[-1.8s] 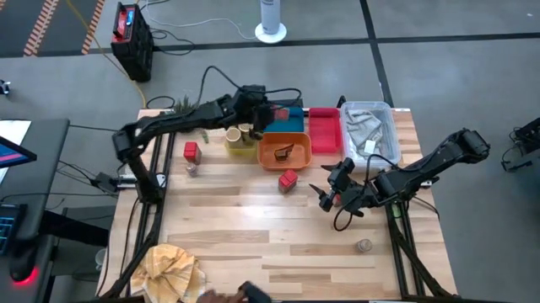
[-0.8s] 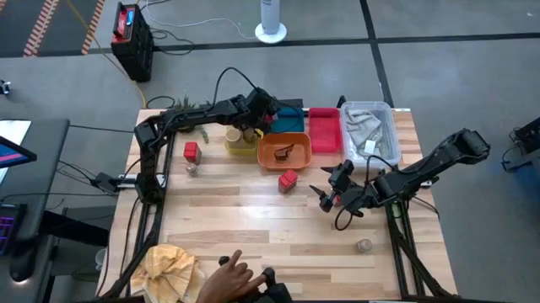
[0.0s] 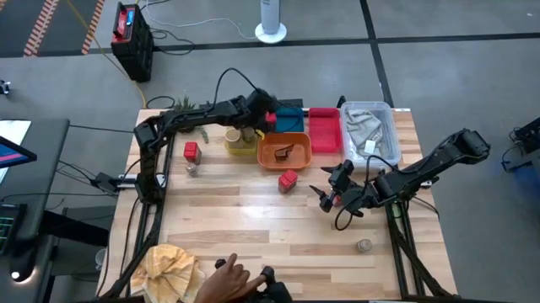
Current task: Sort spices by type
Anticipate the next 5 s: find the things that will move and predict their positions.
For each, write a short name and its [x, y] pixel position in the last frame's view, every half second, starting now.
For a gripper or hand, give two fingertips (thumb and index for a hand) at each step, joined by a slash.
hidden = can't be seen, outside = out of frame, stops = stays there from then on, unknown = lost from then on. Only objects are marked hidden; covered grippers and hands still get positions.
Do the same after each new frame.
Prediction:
red spice tin: [288, 181] [288, 181] [288, 181] [288, 181] [288, 181] [289, 179] [292, 177] [288, 132] [287, 108] [285, 114] [281, 118]
hand on the left: [252, 296]/[265, 277] outside outside outside outside outside outside outside [265, 296]/[265, 280] [266, 289]/[274, 269] [265, 287]/[278, 267]
robot's left gripper: [271, 107]/[261, 113] [275, 105]/[270, 118] [286, 156]/[287, 171] [290, 163]/[295, 179] [288, 168]/[294, 183] [287, 170]/[291, 185] [290, 172]/[291, 182] [287, 118]/[292, 128] [284, 99]/[290, 107] [292, 106]/[288, 116] [284, 112]/[277, 120]

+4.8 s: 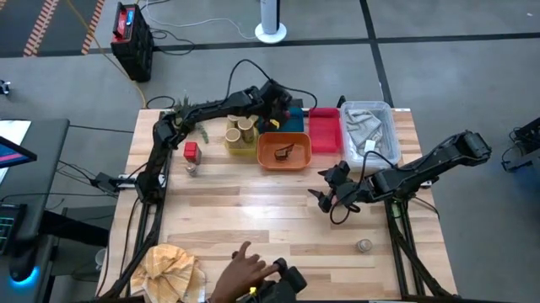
robot's left gripper: [286, 110]/[280, 118] [282, 115]/[275, 122] [281, 117]/[273, 125] [282, 117]/[273, 125] [287, 109]/[278, 119] [282, 108]/[277, 120] [282, 103]/[278, 116] [294, 140]/[290, 156] [287, 179]/[283, 196] [265, 173]/[266, 189] [260, 175]/[262, 191]
robot's right gripper: [308, 189]/[318, 172] [307, 189]/[317, 172] [307, 189]/[317, 172] [307, 189]/[317, 172] [307, 189]/[317, 172] [307, 189]/[317, 172] [308, 189]/[317, 172] [324, 194]/[331, 173] [340, 207]/[340, 184] [346, 205]/[343, 184] [337, 200]/[335, 187]

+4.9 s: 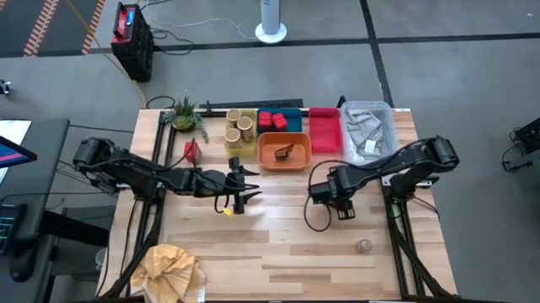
robot's left gripper: [260, 175]/[262, 191] [261, 173]/[264, 189] [253, 167]/[257, 183] [245, 160]/[250, 176] [245, 160]/[250, 175] [245, 160]/[250, 175] [244, 159]/[249, 174] [244, 158]/[249, 174] [213, 145]/[223, 156] [187, 145]/[199, 152] [188, 147]/[200, 152]
robot's right gripper: [342, 201]/[340, 189] [314, 161]/[313, 147] [306, 119]/[298, 110] [301, 111]/[291, 106] [293, 124]/[283, 120] [295, 129]/[284, 123] [296, 128]/[282, 117] [298, 124]/[289, 107] [293, 164]/[295, 146] [288, 197]/[290, 180] [282, 212]/[282, 193]

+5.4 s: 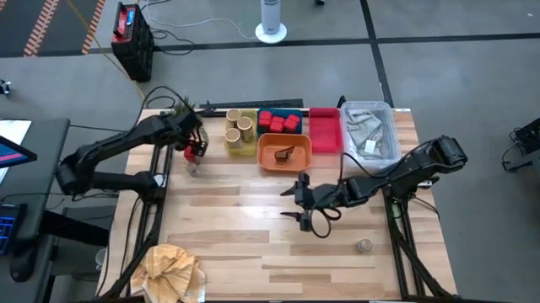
red spice tin: [192, 153] [192, 153] [193, 150] [211, 128] [249, 106] [274, 101] [281, 105] [281, 111] [281, 114] stops
hand on the left: outside outside outside outside [229, 299]/[227, 280] [242, 285]/[243, 264] [252, 278]/[256, 256] [253, 281]/[258, 260] [252, 281]/[257, 260] [248, 283]/[252, 263] [243, 290]/[247, 269]
robot's left gripper: [183, 142]/[197, 147] [187, 148]/[201, 154] [192, 148]/[200, 154] [211, 123]/[217, 132] [244, 97]/[249, 108] [274, 87]/[276, 98] [280, 97]/[281, 108] [279, 103]/[279, 113] [278, 104]/[278, 116] [277, 96]/[278, 109] [269, 109]/[270, 122]
robot's right gripper: [280, 214]/[281, 195] [281, 215]/[281, 196] [281, 215]/[281, 196] [283, 214]/[285, 196] [282, 208]/[285, 191] [285, 194]/[287, 179] [286, 195]/[288, 179] [286, 197]/[288, 181] [286, 196]/[288, 181] [287, 196]/[289, 181] [301, 186]/[306, 170]

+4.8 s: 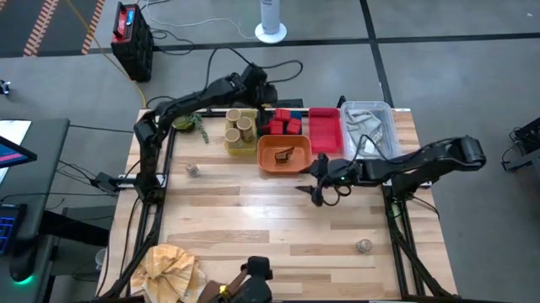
small glass shaker with silver lid: [192, 169] [192, 169] hidden hidden hidden hidden hidden hidden hidden hidden [281, 185]
robot's left gripper: [274, 100]/[275, 113] [252, 121]/[256, 135] [203, 161]/[208, 173] [192, 159]/[198, 171] [190, 161]/[196, 173] [191, 165]/[195, 172] [209, 170]/[211, 177] [237, 170]/[238, 177] [277, 181]/[276, 188] [286, 179]/[284, 190] [287, 171]/[286, 186]
robot's right gripper: [295, 188]/[299, 172] [303, 190]/[307, 174] [298, 194]/[302, 177] [297, 198]/[301, 182] [297, 200]/[301, 184] [297, 200]/[301, 184] [297, 199]/[301, 183] [305, 198]/[311, 183] [312, 197]/[319, 183] [314, 196]/[323, 183] [309, 201]/[315, 185]

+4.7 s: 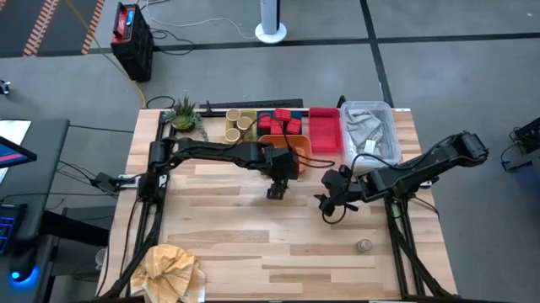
robot's left gripper: [290, 173]/[287, 187] [275, 168]/[276, 184] [256, 170]/[260, 184] [252, 167]/[256, 181] stops
robot's right gripper: [314, 196]/[322, 183] [299, 202]/[303, 185] [279, 192]/[281, 175] [280, 192]/[280, 179] [283, 185]/[284, 176] [308, 130]/[314, 122] [311, 116]/[316, 108] [316, 118]/[320, 111] [314, 120]/[318, 112] [315, 123]/[320, 115] [315, 124]/[321, 113]

